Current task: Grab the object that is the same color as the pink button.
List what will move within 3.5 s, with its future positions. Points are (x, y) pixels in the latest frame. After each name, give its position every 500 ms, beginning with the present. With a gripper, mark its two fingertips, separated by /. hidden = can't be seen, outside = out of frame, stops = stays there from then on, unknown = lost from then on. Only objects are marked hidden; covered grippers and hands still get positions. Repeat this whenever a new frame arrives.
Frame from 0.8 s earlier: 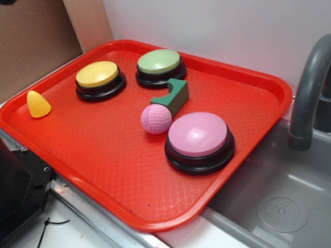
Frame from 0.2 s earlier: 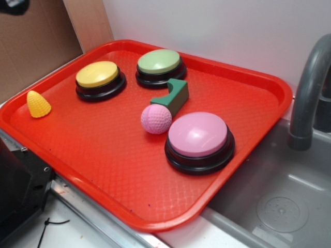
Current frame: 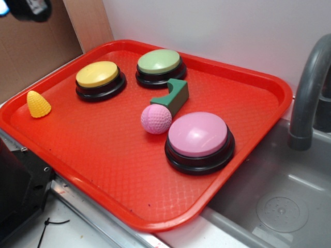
pink golf ball: (156, 119) (156, 119) (156, 119) (156, 119) (148, 112) (126, 93) (104, 75) (67, 42)
robot's right gripper: (14, 14)/(46, 18) (67, 54)/(111, 48) (119, 97)/(160, 79) (145, 120)/(183, 99) (151, 129)/(184, 114) (152, 127)/(175, 117) (109, 75)/(131, 68) (74, 36)/(93, 34)

